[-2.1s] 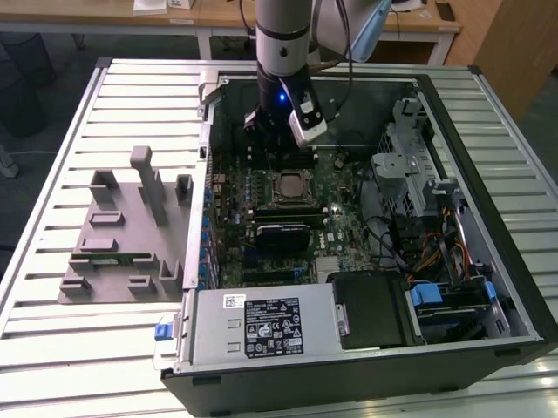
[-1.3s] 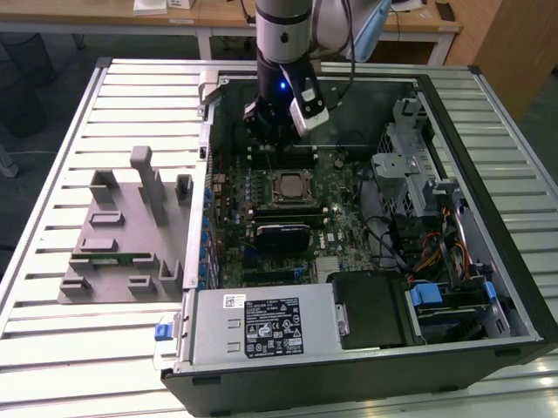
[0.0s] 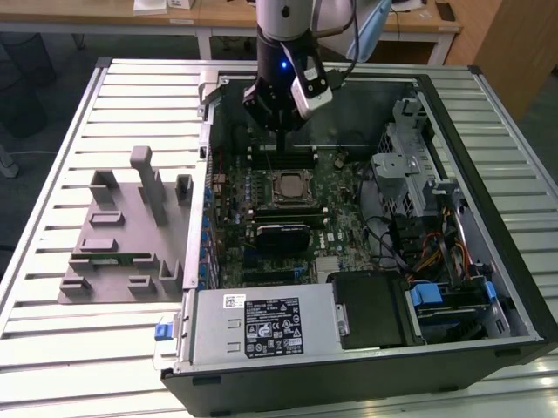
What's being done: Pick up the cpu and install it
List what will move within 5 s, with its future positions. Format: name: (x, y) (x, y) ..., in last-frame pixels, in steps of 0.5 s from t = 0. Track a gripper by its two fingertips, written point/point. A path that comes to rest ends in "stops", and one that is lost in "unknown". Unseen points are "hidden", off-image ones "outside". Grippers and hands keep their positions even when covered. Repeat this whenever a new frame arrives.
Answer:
gripper: (270, 181)/(269, 181) (270, 177)/(270, 177) (270, 172)/(270, 172) (270, 167)/(270, 167) (270, 163)/(270, 164) (270, 164)/(270, 164) (270, 164)/(270, 164) (270, 165)/(270, 165) (270, 167)/(270, 167) stops

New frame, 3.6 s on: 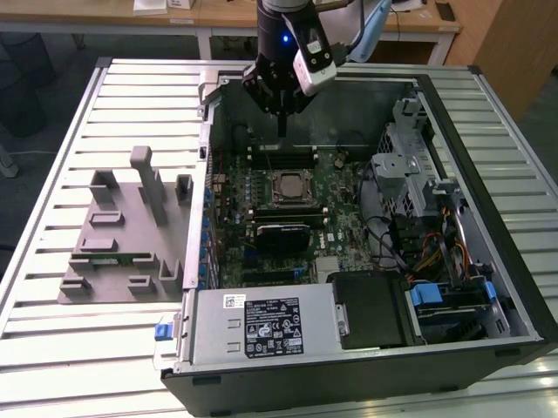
gripper: (270, 166)/(270, 166) (270, 167)/(270, 167) (270, 169)/(270, 169) (270, 170)/(270, 170) (270, 172)/(270, 172) (270, 173)/(270, 173) (270, 175)/(270, 175) (270, 177)/(270, 177) (270, 179)/(270, 179) (270, 183)/(270, 183) (270, 186)/(270, 186)

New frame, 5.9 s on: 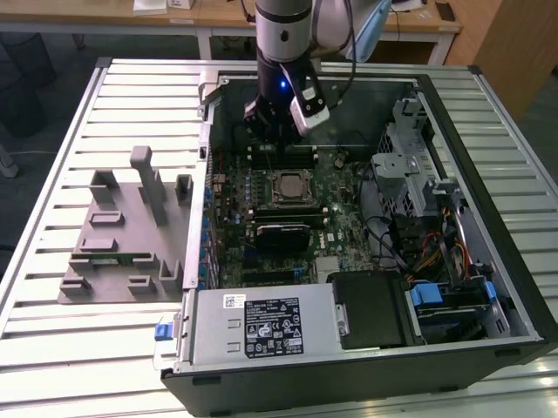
gripper: (270, 190)/(270, 190) (270, 191)/(270, 191) (270, 193)/(270, 193) (271, 194)/(270, 194) (274, 195)/(274, 195) (277, 195)/(277, 195) (280, 196)/(280, 196) (283, 197)/(282, 197) (285, 198)/(284, 198) stops

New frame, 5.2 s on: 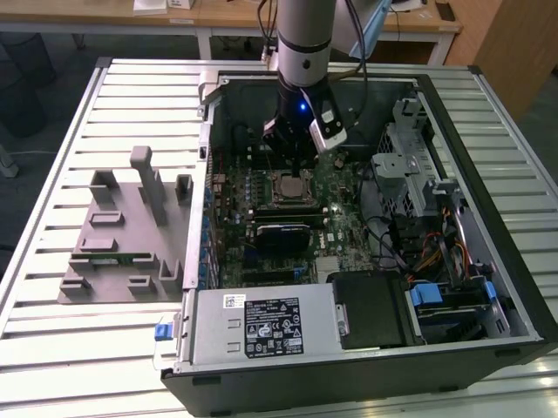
gripper: (289, 201)/(288, 201) (290, 203)/(289, 203) (291, 204)/(290, 204) (292, 205)/(291, 205) (290, 206)/(290, 206) (287, 207)/(287, 207) (286, 207)/(286, 207) (286, 207)/(286, 207) (286, 207)/(286, 207) (281, 208)/(281, 208) (273, 208)/(273, 208)

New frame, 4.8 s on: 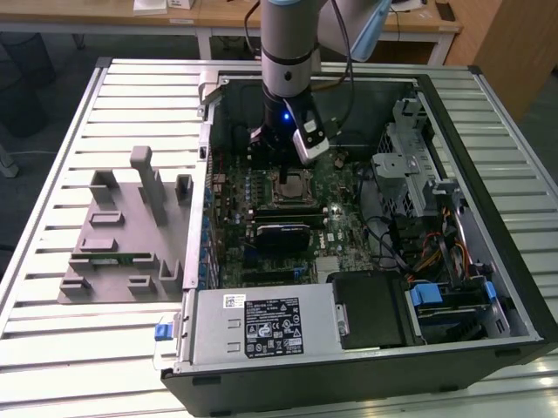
gripper: (277, 208)/(276, 208) (269, 208)/(269, 208) (266, 208)/(265, 208) (266, 207)/(265, 207) (266, 201)/(265, 201) (266, 199)/(265, 199) (262, 199)/(262, 199) (259, 199)/(258, 199) (256, 199)/(256, 199) (251, 198)/(251, 198) (247, 193)/(247, 193)

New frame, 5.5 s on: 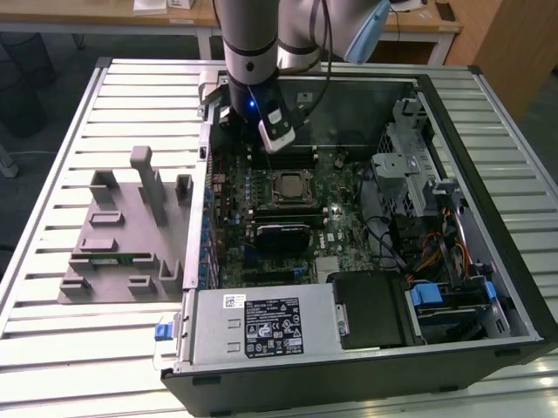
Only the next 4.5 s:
thin metal CPU socket lever: (268, 159) (268, 159) (268, 159) (268, 159) (270, 158) (275, 158) (283, 160) (288, 162) stops
gripper: (244, 188)/(243, 188) (241, 183)/(241, 183) (241, 178)/(240, 178) (241, 178)/(240, 178) (246, 177)/(246, 177) (258, 177)/(257, 177) (268, 176)/(268, 176) (278, 176)/(278, 176) (288, 175)/(288, 175) (293, 175)/(292, 175)

